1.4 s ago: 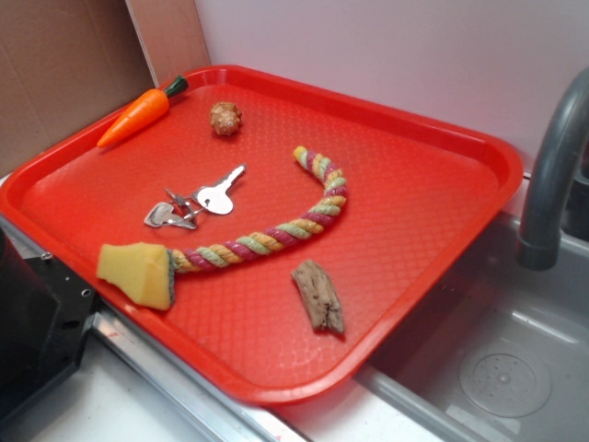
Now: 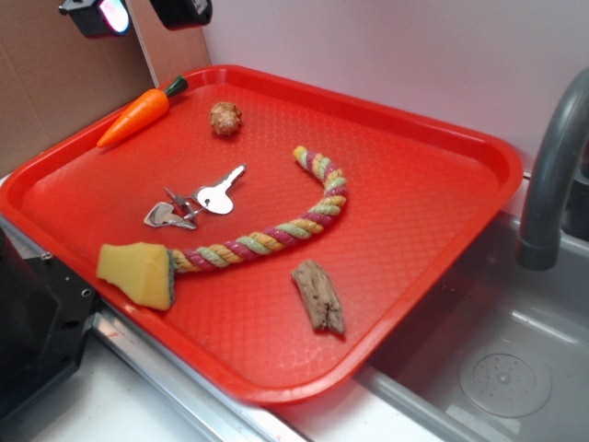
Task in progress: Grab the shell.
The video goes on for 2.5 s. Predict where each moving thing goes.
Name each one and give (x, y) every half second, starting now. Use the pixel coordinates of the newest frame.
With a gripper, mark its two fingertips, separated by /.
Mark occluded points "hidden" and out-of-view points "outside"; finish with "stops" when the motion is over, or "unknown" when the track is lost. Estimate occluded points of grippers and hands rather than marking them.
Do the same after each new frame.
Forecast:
brown seashell: (225, 119) (225, 119) (225, 119) (224, 117) (189, 36) (179, 5)
robot's right gripper: (138, 46)/(201, 37) (152, 75)/(219, 68) (199, 124)/(258, 111) (220, 137)/(263, 132) (191, 61)/(234, 58) (203, 28)/(248, 29)

